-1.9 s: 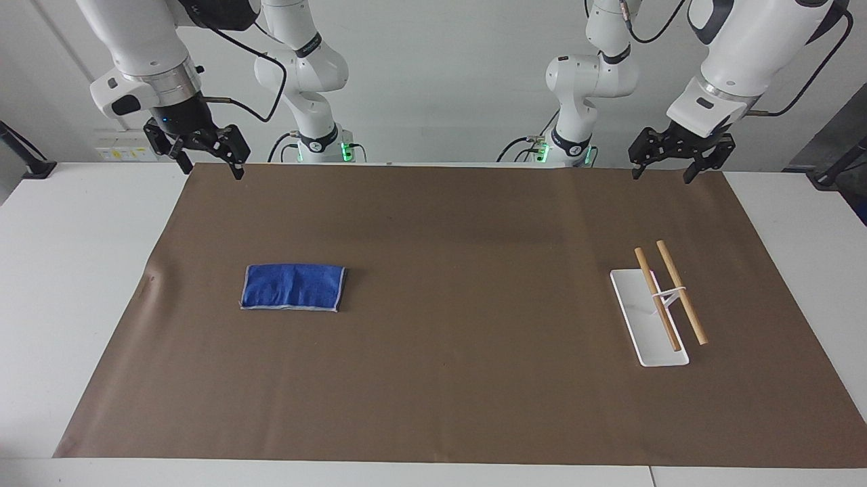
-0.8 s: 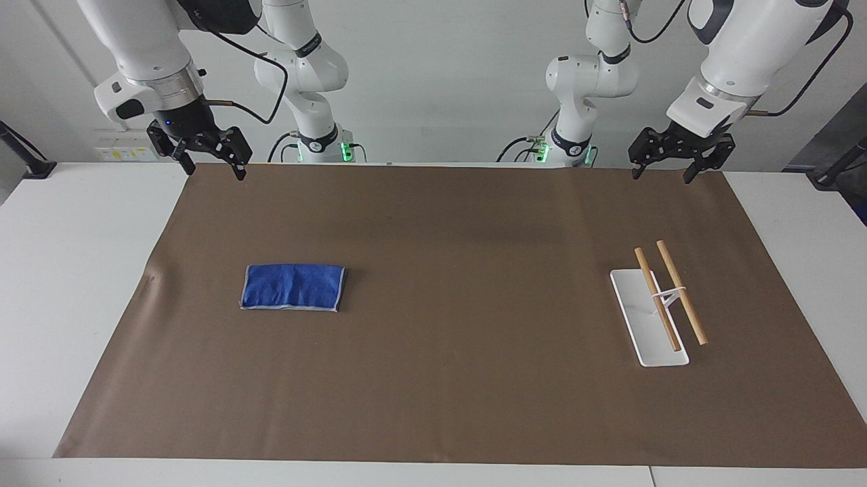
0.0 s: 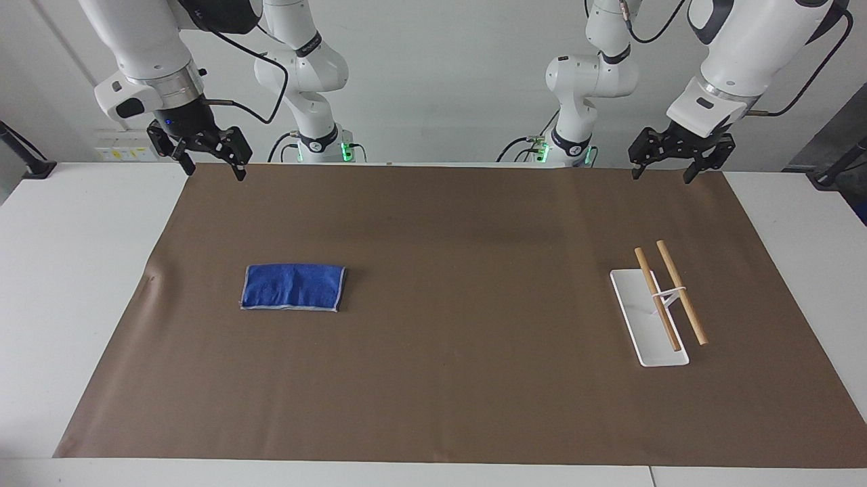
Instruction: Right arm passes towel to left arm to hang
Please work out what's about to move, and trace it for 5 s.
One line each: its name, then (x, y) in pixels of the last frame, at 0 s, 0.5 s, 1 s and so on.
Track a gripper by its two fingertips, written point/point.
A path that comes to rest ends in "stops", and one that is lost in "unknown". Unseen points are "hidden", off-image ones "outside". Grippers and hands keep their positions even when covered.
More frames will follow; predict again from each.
blue towel: (293, 287) (293, 287) (293, 287) (293, 287) (293, 287) (295, 289) (312, 291) (333, 285) (390, 255) (427, 236) (455, 220)
robot's left gripper: (638, 176)/(685, 179) (638, 176)/(685, 179) (638, 176)/(685, 179) (638, 176)/(685, 179) (638, 176)/(685, 179) (638, 176)/(685, 179) (638, 176)/(685, 179) (638, 176)/(685, 179) (637, 177)/(685, 180) (592, 202)/(630, 201) (536, 219)/(556, 210)
robot's right gripper: (202, 190)/(247, 194) (232, 227)/(274, 230) (253, 268)/(291, 269) (266, 287)/(302, 285) (269, 291)/(305, 289) (282, 294)/(296, 293) (303, 286)/(305, 286) (332, 271)/(333, 271) (385, 245)/(387, 244) (425, 225)/(425, 224) (461, 204)/(462, 203)

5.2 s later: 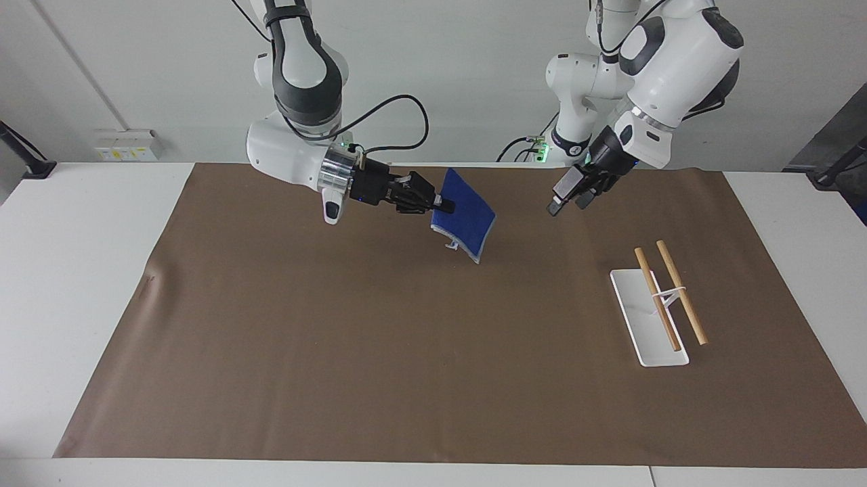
blue towel: (465, 214) (478, 203) (478, 203) (477, 204) (477, 205) (478, 207) (496, 234) (568, 260) (640, 290) (672, 298) (676, 301)
robot's left gripper: (521, 223)/(536, 211) (501, 223)/(502, 205) (503, 224)/(492, 207) (500, 227)/(491, 216) (498, 225)/(498, 224) (502, 226)/(502, 225) (529, 235)/(529, 235) (599, 260)/(598, 259) (674, 289)/(673, 289) (720, 298)/(719, 298) (756, 298)/(744, 294)
robot's right gripper: (467, 200)/(468, 199) (470, 198)/(471, 198) (470, 199)/(471, 198) (469, 200)/(470, 199) (469, 200)/(469, 199) (466, 203)/(468, 201) (429, 229)/(447, 215) (349, 253)/(387, 245) (295, 250)/(338, 250) (221, 205)/(267, 212) (186, 165)/(232, 174)

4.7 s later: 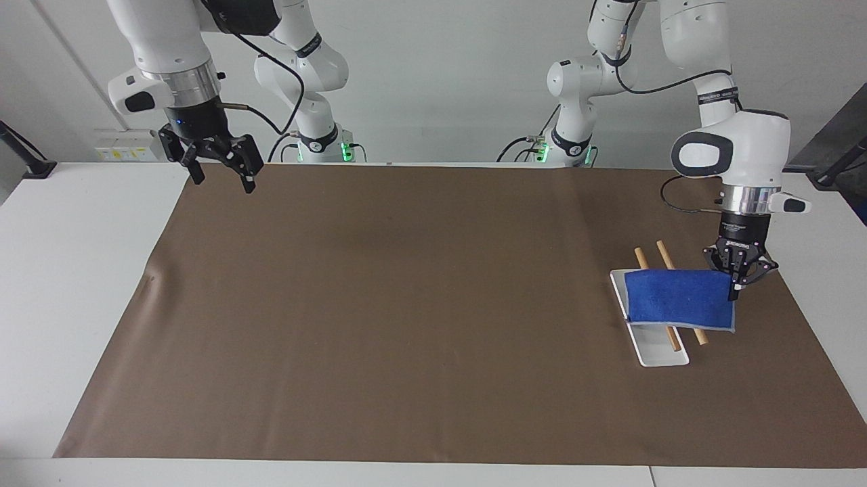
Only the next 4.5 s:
robot's left gripper: (740, 298)/(739, 298) (766, 299)/(737, 289) (783, 293)/(749, 278) (748, 303)/(743, 289) (710, 305)/(726, 299) (685, 284)/(722, 282) (663, 239)/(714, 239) (646, 188)/(697, 191) (646, 178)/(697, 182) (649, 176)/(700, 179)

